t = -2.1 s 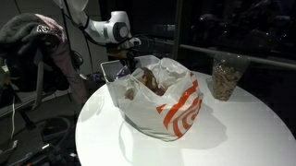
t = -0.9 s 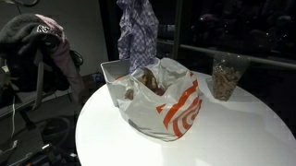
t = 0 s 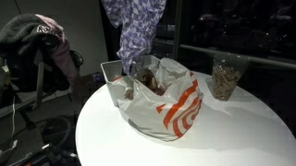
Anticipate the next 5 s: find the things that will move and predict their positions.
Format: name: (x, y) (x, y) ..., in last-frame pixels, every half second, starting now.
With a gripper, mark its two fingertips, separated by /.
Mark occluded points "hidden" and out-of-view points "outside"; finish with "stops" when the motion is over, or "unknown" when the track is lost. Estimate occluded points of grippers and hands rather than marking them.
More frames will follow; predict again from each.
purple checkered cloth: (136, 23) (150, 26) (148, 30) (154, 38) (150, 42) (144, 44) (149, 46) (158, 48) (168, 50) (162, 63) (153, 77)
gripper: outside outside outside outside outside outside outside outside (176, 7)/(176, 6) (157, 35)/(157, 35) (141, 56)/(141, 55)

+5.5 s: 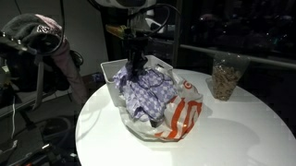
purple checkered cloth: (145, 91) (148, 100) (154, 97) (157, 97) (158, 98) (154, 96) (154, 97) (152, 98) (152, 100) (154, 102) (154, 97)
gripper: (134, 76)/(134, 76) (140, 91)/(140, 91) (150, 89)/(150, 89) (154, 96)/(153, 95) (152, 90)/(150, 87) (150, 73)/(144, 64) (158, 82)/(153, 70) (160, 108)/(160, 90) (157, 114)/(161, 95) (158, 106)/(160, 97) (159, 90)/(159, 88)

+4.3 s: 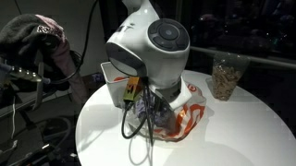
purple checkered cloth: (154, 102) (154, 100) (152, 91) (148, 90) (148, 97) stops
gripper: (158, 108)/(160, 95) (159, 97)/(159, 95) (156, 73)/(156, 71) (142, 73)/(142, 72) (147, 97)/(146, 95) (142, 94)/(142, 93) (146, 95)/(144, 92) (153, 87)/(147, 76) (165, 90)/(158, 78) (171, 105)/(166, 92) (176, 116)/(172, 102)

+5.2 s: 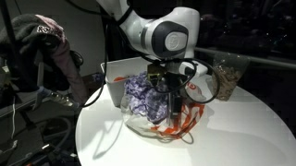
purple checkered cloth: (147, 96) (146, 97) (146, 98) (144, 99) (143, 98) (144, 99) (144, 99) (143, 99) (143, 99) (140, 98) (138, 95)
gripper: (173, 118)/(170, 105) (171, 119)/(166, 107) (180, 126)/(175, 115) (170, 128)/(168, 121) (166, 116)/(164, 110) (169, 122)/(168, 113) (171, 130)/(171, 120) (170, 134)/(171, 126) (171, 131)/(171, 130) (164, 129)/(164, 129) (157, 118)/(157, 118)

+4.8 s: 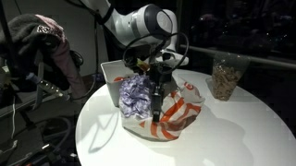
purple checkered cloth: (137, 96) (140, 92) (141, 89) hidden hidden (138, 104) stops
white plastic bag with red bullseye: (161, 107) (163, 106) (163, 103) (163, 107) (163, 113) (164, 127) stops
gripper: (157, 123)/(157, 122) (162, 111)/(162, 111) (166, 90)/(166, 90) (169, 66)/(169, 66) (160, 67)/(160, 67) (153, 90)/(153, 88) (154, 81)/(149, 70) (145, 84)/(137, 71) (144, 95)/(137, 82) (149, 100)/(141, 89) (148, 99)/(146, 95)

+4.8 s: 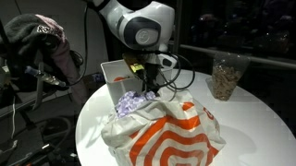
purple checkered cloth: (136, 104) (137, 103) (138, 102) (143, 103) (148, 104) stops
white plastic bag with red bullseye: (163, 129) (163, 127) (162, 125) (162, 112) (161, 99) (161, 100) (162, 101) (162, 102) stops
gripper: (148, 99)/(144, 92) (147, 96)/(147, 96) (149, 85)/(149, 85) (159, 68)/(159, 68) (162, 52)/(162, 52) (155, 60)/(155, 59) (154, 71)/(151, 65) (152, 67)/(145, 59) (147, 66)/(140, 59) (140, 63)/(133, 56) (141, 69)/(136, 62)

